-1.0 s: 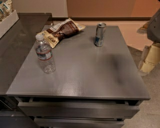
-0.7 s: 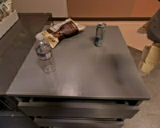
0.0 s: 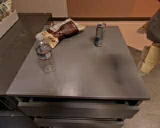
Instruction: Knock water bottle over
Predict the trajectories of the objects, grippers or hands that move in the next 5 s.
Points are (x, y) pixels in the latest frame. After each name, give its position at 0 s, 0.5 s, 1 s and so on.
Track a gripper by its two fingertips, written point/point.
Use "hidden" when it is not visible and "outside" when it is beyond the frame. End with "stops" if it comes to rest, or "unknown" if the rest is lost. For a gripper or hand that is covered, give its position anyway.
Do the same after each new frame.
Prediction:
robot gripper: (140, 74)/(137, 31) (112, 73)/(113, 34) (93, 73)/(95, 35) (78, 72)/(82, 37) (67, 72)/(73, 38) (57, 72)/(65, 39) (50, 70)/(59, 39) (45, 69)/(55, 39) (42, 69)/(51, 40) (38, 65)/(46, 44) (38, 59)/(43, 49)

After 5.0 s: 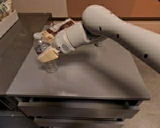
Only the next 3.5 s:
clear plastic water bottle: (45, 53) (48, 49) (53, 46) (56, 48) (57, 52) (58, 58) (59, 62) (60, 66)
robot gripper: (38, 59)/(43, 49) (42, 55)/(46, 46) (48, 54)/(50, 45) (53, 57)/(54, 46) (57, 61)/(55, 50) (59, 66)/(56, 56) (61, 70)/(57, 59) (63, 72)/(57, 60)

